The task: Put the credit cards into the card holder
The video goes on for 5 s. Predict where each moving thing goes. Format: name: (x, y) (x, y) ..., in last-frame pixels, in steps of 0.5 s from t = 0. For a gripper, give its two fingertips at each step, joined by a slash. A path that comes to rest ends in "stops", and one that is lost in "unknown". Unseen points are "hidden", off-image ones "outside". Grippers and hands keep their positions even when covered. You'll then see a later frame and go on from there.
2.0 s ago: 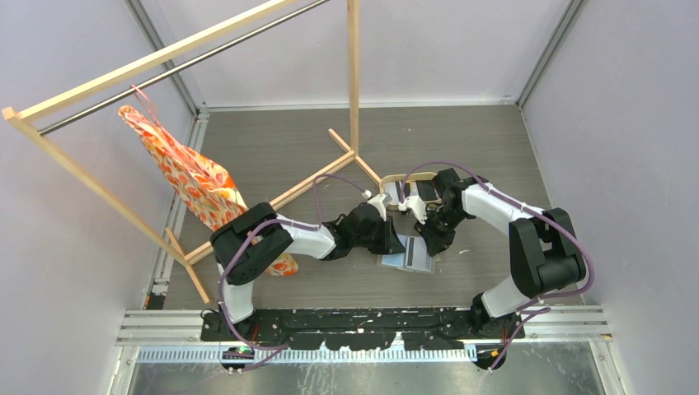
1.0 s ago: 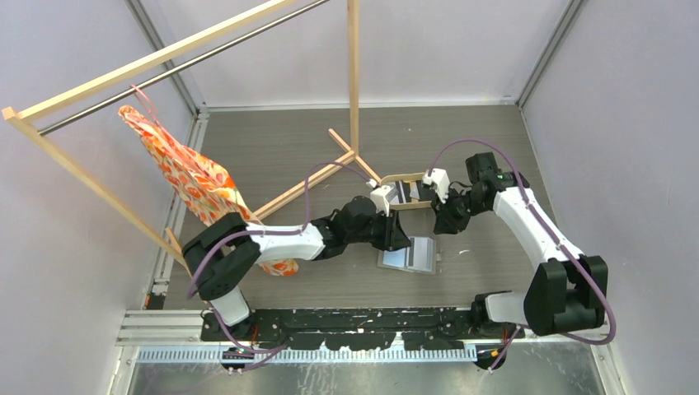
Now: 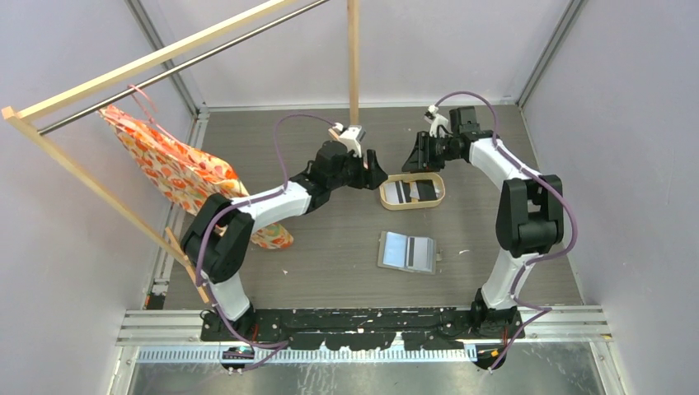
robot's left gripper: (370, 173)/(386, 176) (376, 179)/(390, 180) (376, 190)/(389, 191) (379, 193)/(388, 194) (382, 195)/(388, 195) (381, 197)/(385, 197) (380, 197)/(385, 197) (380, 197)/(385, 197) (381, 197)/(386, 197) (381, 197)/(387, 198) (381, 196)/(394, 197)
robot's right gripper: (403, 170)/(410, 171) (398, 179)/(404, 180) (399, 184)/(405, 185) (398, 187)/(403, 188) (397, 188)/(402, 189) (395, 188)/(400, 190) (392, 184)/(397, 186) (388, 183)/(391, 184) (387, 187)/(389, 188) (389, 187)/(390, 188) (398, 186)/(398, 186)

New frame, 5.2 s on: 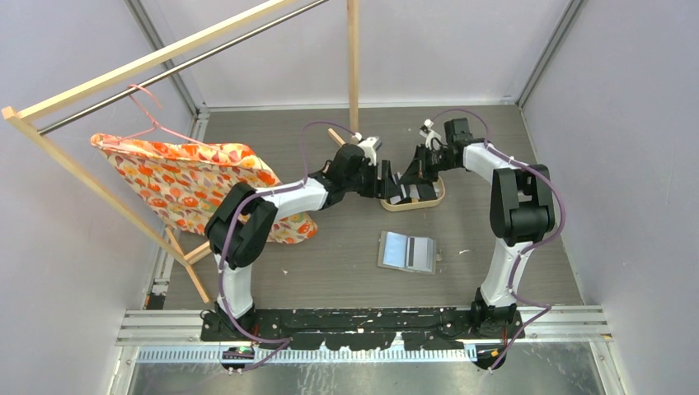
robot's left gripper: (383, 190)/(399, 192) (385, 186)/(404, 186) (388, 188)/(406, 186) (391, 189)/(407, 186) (392, 189)/(407, 187) (393, 190)/(406, 187) (394, 190)/(406, 187) (395, 189)/(411, 185) (396, 189)/(411, 186) (399, 188)/(410, 185) (397, 193)/(408, 192)
robot's right gripper: (400, 183)/(400, 183) (402, 178)/(402, 178) (401, 177)/(401, 177) (401, 177)/(401, 177) (401, 177)/(401, 177) (401, 177)/(401, 177) (403, 177)/(403, 177) (403, 176)/(403, 176) (402, 176)/(402, 176) (400, 176)/(403, 178) (409, 170)/(413, 173)

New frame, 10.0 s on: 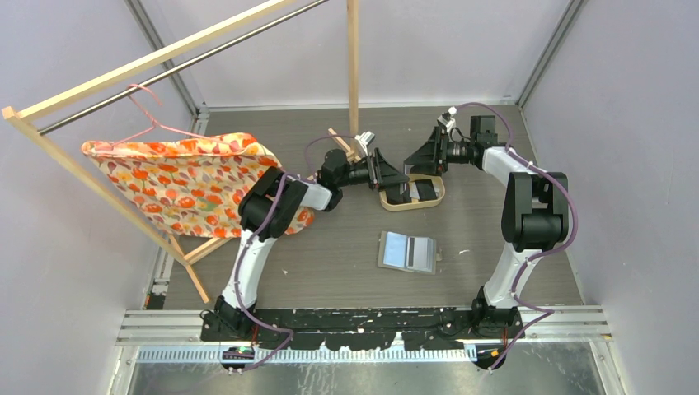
robot's right gripper: (406, 162)/(410, 170) (406, 160)/(410, 168) (405, 158)/(407, 165) (405, 159)/(407, 164) (405, 160)/(406, 163) (406, 166)/(407, 168) (407, 168)/(409, 171) (419, 176)/(423, 180) (419, 185)/(423, 188) stops

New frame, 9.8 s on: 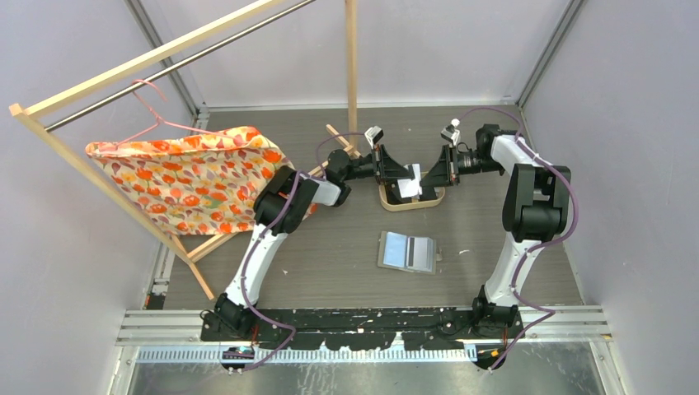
white card with black stripe: (411, 180) (413, 182) (414, 185) (414, 185) (415, 185) (417, 185) (421, 184) (427, 182) (433, 180) (439, 179) (439, 179)
robot's left gripper: (414, 175)/(414, 175) (415, 179)/(415, 179) (417, 183)/(417, 182) (417, 182)/(417, 182) (417, 183)/(417, 181) (413, 179)/(413, 177) (413, 178)/(413, 177) (413, 178)/(413, 178) (409, 177)/(409, 177) (404, 181)/(404, 181) (398, 184)/(401, 183)
robot's right gripper: (421, 183)/(421, 184) (422, 179)/(423, 181) (417, 180)/(417, 180) (418, 178)/(419, 179) (420, 179)/(420, 179) (423, 179)/(423, 179) (427, 178)/(427, 178) (430, 178)/(430, 178) (435, 180)/(435, 180) (446, 176)/(446, 176) (447, 175)/(447, 175)

